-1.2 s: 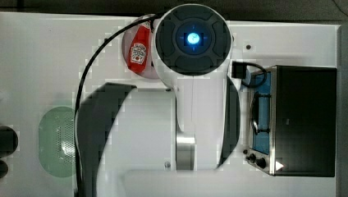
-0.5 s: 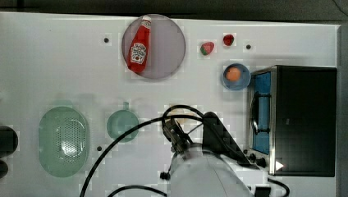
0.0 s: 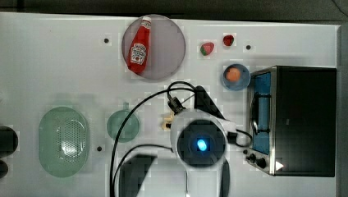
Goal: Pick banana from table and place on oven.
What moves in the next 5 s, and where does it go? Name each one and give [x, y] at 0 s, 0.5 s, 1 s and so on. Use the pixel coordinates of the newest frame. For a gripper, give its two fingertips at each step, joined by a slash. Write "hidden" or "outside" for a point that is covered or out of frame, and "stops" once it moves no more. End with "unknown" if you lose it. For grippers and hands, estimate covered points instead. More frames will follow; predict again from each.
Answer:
peeled yellow toy banana: [177, 118] [177, 118] hidden hidden hidden hidden hidden hidden [322, 102] hidden hidden
gripper: [196, 133]/[179, 108] [186, 134]/[172, 114] [185, 130]/[171, 112] [177, 129]/[164, 114] [174, 123]/[169, 116] [175, 110]/[168, 101] [196, 102]/[188, 90] [284, 111]/[276, 97] [328, 138]/[319, 128] [326, 137]/[305, 117] [304, 115]/[278, 95]

